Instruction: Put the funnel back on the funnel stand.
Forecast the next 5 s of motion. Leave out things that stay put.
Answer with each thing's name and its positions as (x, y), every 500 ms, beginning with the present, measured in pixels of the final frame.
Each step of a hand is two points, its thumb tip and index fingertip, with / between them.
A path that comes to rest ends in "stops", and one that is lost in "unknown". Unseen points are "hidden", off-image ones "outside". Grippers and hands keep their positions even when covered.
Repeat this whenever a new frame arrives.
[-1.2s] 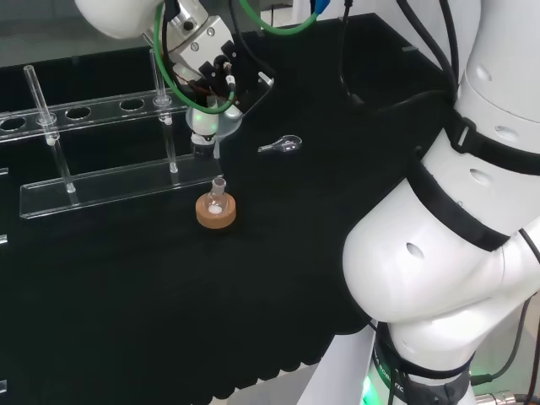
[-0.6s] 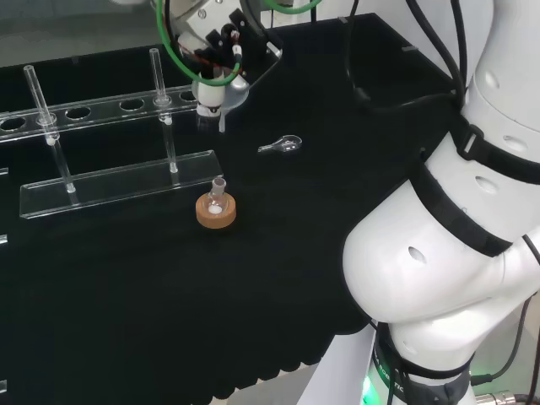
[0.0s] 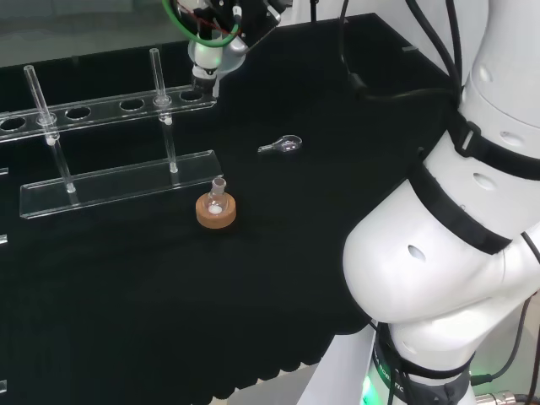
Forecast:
translucent plastic funnel: (218, 61) (203, 57) (197, 53) (203, 52) (207, 50) (200, 49) (202, 57) (201, 60) (199, 63) (197, 66) (196, 69)
robot hand: (202, 89)/(223, 57) (189, 84)/(210, 53) (184, 79)/(204, 49) (191, 76)/(209, 47) (194, 73)/(212, 45) (188, 73)/(206, 45) (191, 79)/(208, 51) (190, 83)/(206, 54) (188, 87)/(205, 57) (187, 91)/(203, 61) (187, 93)/(204, 62)

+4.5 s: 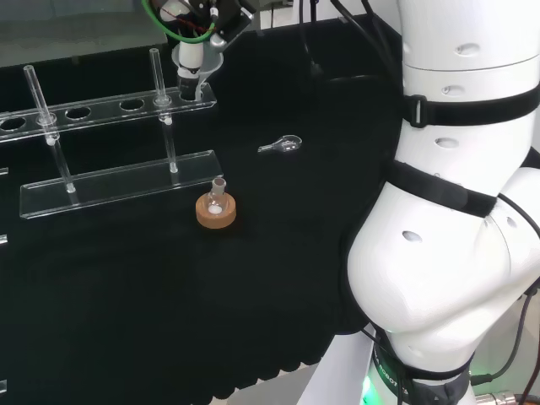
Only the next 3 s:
translucent plastic funnel: (197, 66) (196, 69) (195, 73) (194, 77) (193, 80) (191, 84) (190, 87)
robot hand: (187, 91)/(203, 61) (187, 93)/(204, 62) (187, 94)/(204, 64) (187, 95)/(204, 66) (187, 87)/(214, 59) (186, 79)/(224, 52) (186, 71)/(234, 45)

